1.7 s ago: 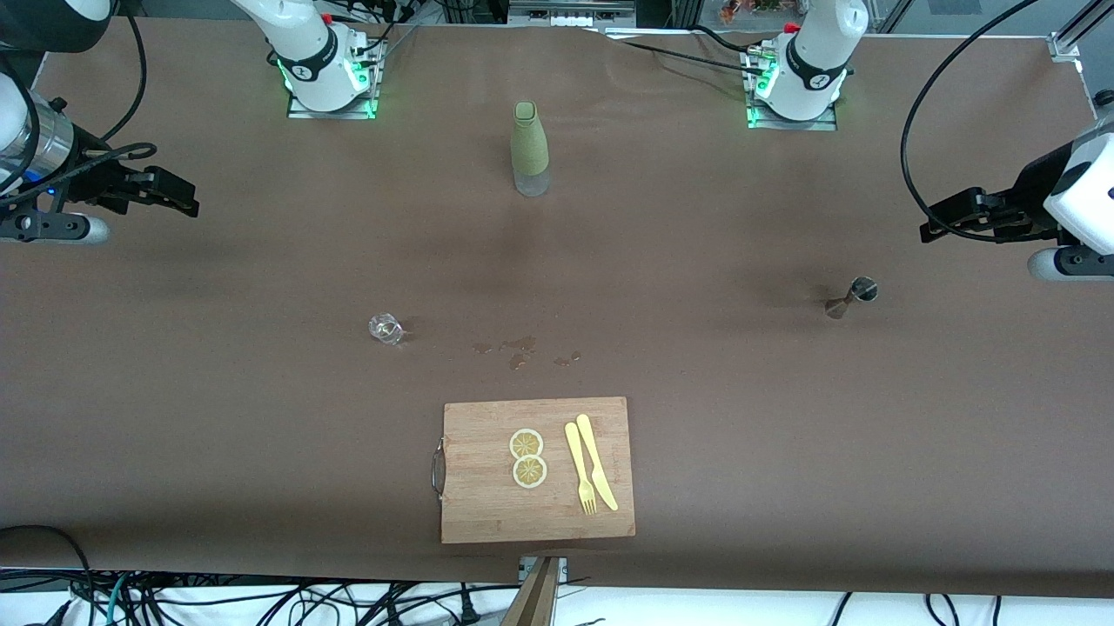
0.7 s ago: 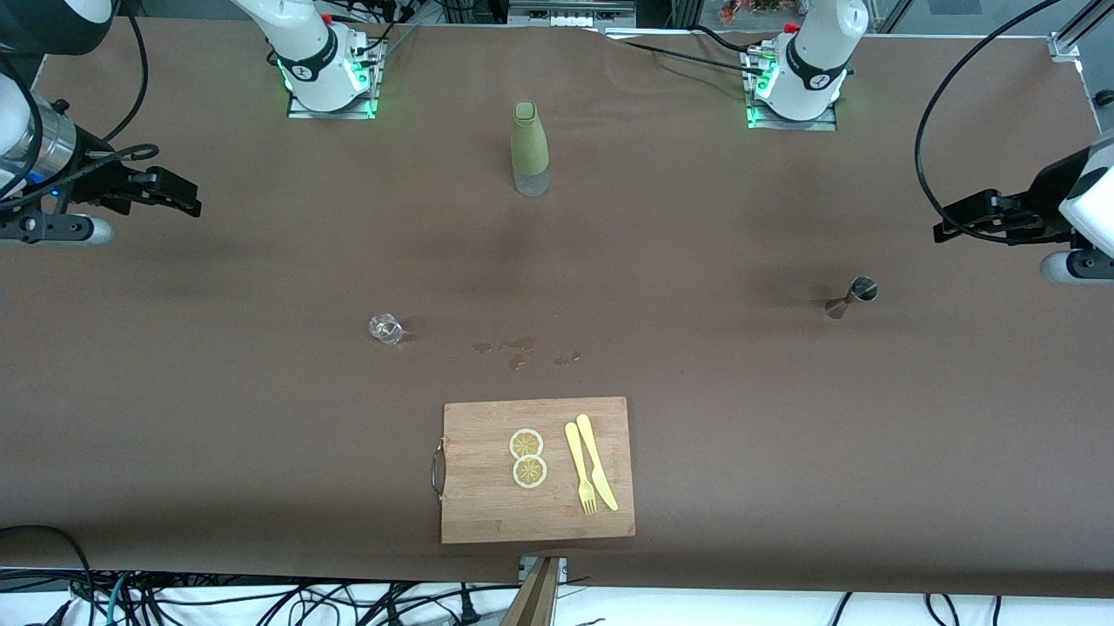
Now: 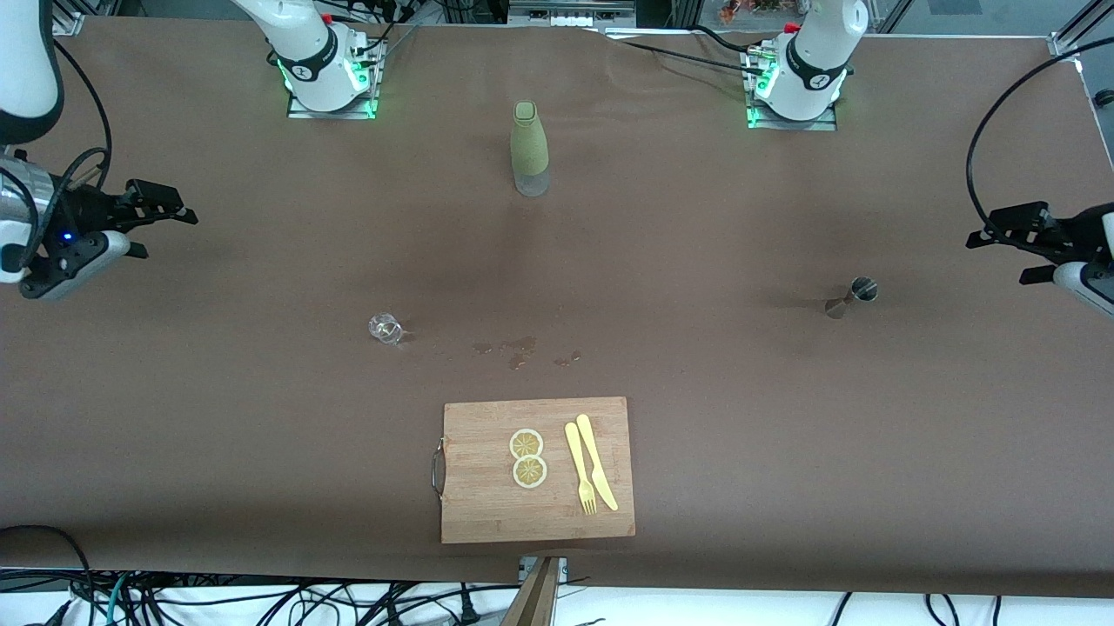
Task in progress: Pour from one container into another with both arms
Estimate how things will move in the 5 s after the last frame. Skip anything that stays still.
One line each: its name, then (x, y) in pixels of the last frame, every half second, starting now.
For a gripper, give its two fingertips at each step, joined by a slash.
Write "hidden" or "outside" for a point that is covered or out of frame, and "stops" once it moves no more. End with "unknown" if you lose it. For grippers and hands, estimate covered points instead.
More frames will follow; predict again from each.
small clear glass: (386, 327) (386, 327) (386, 327) (386, 327) (386, 327) (386, 327) (386, 327) (387, 331) (412, 340) (469, 347) (519, 343)
metal jigger: (853, 297) (853, 297) (853, 297) (853, 297) (853, 297) (853, 297) (853, 297) (853, 297) (852, 296) (842, 295) (797, 312)
robot's left gripper: (970, 242)/(1020, 275) (982, 258)/(1000, 306) (939, 277)/(937, 327) (906, 285)/(907, 333) (876, 277)/(878, 322) (857, 272)/(860, 315) (847, 272)/(850, 315) (842, 277)/(843, 311) (840, 281)/(842, 308) (839, 291)/(840, 300) (824, 299)/(824, 309)
robot's right gripper: (146, 252)/(192, 220) (208, 303)/(228, 255) (277, 329)/(279, 279) (339, 339)/(339, 294) (385, 347)/(387, 303) (400, 349)/(402, 306) (408, 342)/(409, 320) (409, 338)/(410, 332) (435, 349)/(435, 342) (498, 353)/(498, 346) (544, 357)/(545, 350)

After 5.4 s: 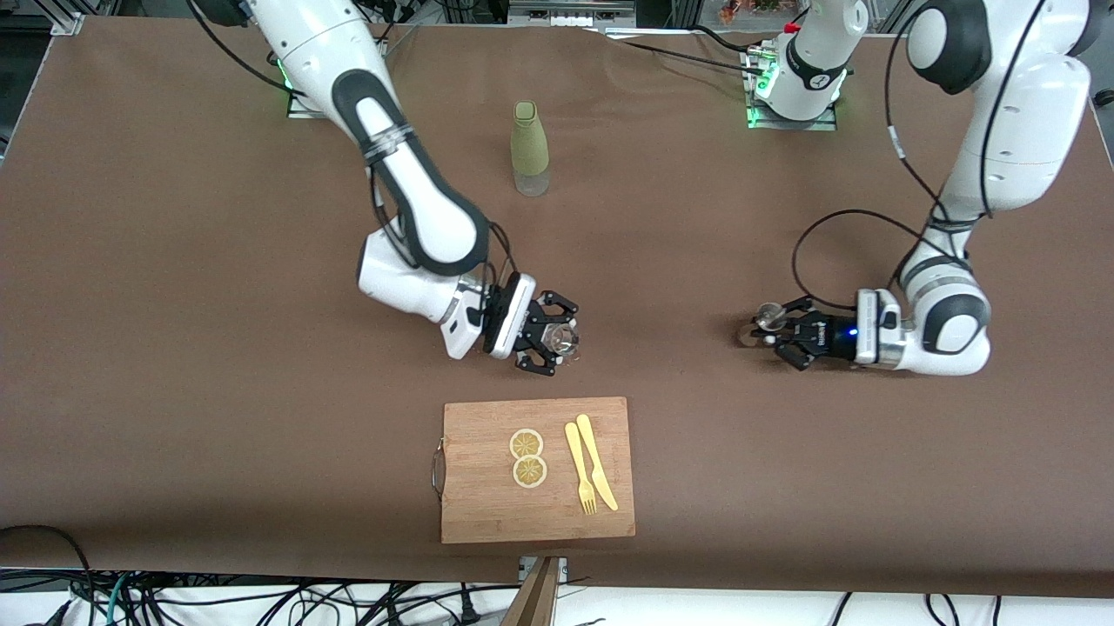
small clear glass: (559, 339) (590, 318) (592, 318) (595, 320) (597, 320) (598, 322) (599, 322) (601, 323) (599, 323) (595, 324) (571, 332)
metal jigger: (761, 325) (680, 332) (637, 329) (616, 329) stops
robot's left gripper: (754, 322)/(753, 332) (669, 329)/(668, 340) (631, 325)/(630, 335) (609, 323)/(608, 333) stops
robot's right gripper: (580, 353)/(582, 346) (607, 335)/(611, 329) (603, 340)/(607, 333) (602, 343)/(605, 337) (604, 343)/(606, 337) (599, 344)/(600, 338) (596, 348)/(597, 342) (595, 350)/(595, 344) (595, 350)/(595, 344) (593, 349)/(595, 343) (582, 350)/(585, 344)

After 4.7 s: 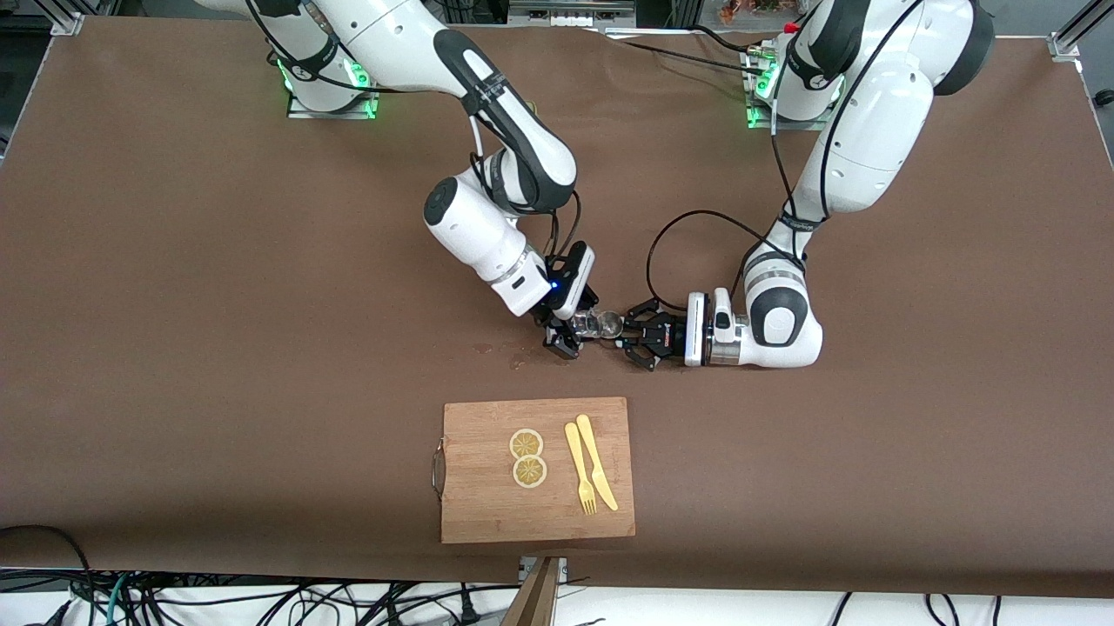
small clear glass: (592, 325) (556, 338) (501, 348) (408, 350) (329, 342) (295, 332) stops
metal jigger: (611, 330) (611, 333) (652, 341) (746, 343) (833, 323) (853, 307) stops
robot's left gripper: (603, 327)/(602, 337) (603, 327)/(602, 337) (635, 345)/(635, 355) (737, 341)/(737, 352) (822, 321)/(823, 332) (845, 307)/(846, 317) (839, 302)/(840, 312) (840, 301)/(841, 313) (852, 299)/(855, 339) (908, 296)/(904, 342) (923, 297)/(931, 334)
robot's right gripper: (593, 346)/(595, 340) (569, 357)/(571, 350) (532, 363)/(533, 355) (438, 359)/(438, 351) (361, 350)/(361, 343) (323, 339)/(323, 332) (323, 335)/(324, 328) (315, 348)/(319, 315) (292, 342)/(296, 298) (240, 330)/(241, 284) (203, 327)/(204, 279)

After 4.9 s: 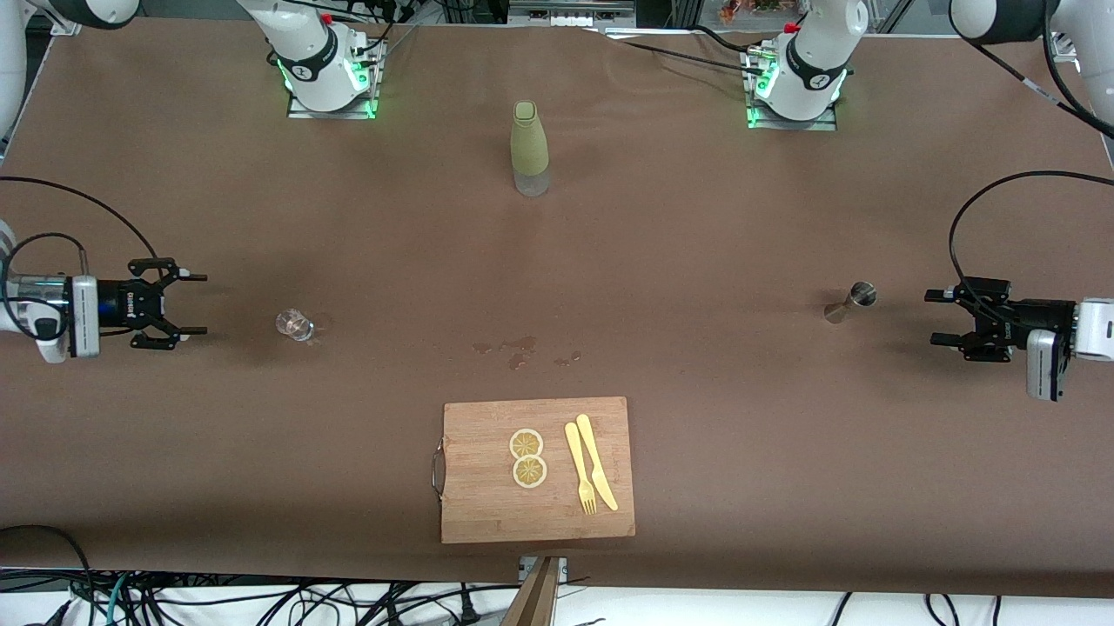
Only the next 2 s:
robot's left gripper: (925, 297)/(931, 336) (900, 286)/(927, 312) (904, 283)/(953, 318) (943, 269)/(1008, 283) (924, 247)/(994, 248)
robot's right gripper: (206, 328)/(207, 280) (183, 312)/(195, 266) (103, 261)/(148, 231) (78, 204)/(145, 198) (59, 218)/(127, 221)

